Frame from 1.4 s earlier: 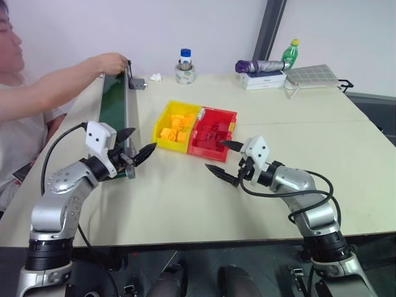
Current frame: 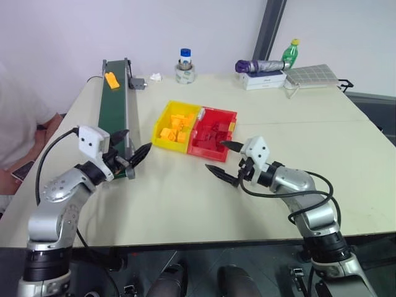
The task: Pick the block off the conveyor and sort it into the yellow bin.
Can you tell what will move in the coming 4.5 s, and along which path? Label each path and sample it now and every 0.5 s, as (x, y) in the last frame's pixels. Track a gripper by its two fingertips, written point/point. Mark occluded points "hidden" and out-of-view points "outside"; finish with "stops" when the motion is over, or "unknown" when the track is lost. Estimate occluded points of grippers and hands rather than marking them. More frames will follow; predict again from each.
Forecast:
yellow-orange block: (112, 80) (112, 88) (112, 96) (112, 105) (111, 115) (109, 125) (108, 133) (151, 113) hidden hidden
left gripper: (129, 129)/(152, 143) (104, 143)/(135, 149) (90, 148)/(123, 151) (91, 139)/(124, 142) (92, 133)/(125, 136) (92, 124)/(125, 125) (99, 131)/(117, 130) (143, 110)/(158, 109) (161, 100)/(186, 99) (164, 96)/(196, 95)

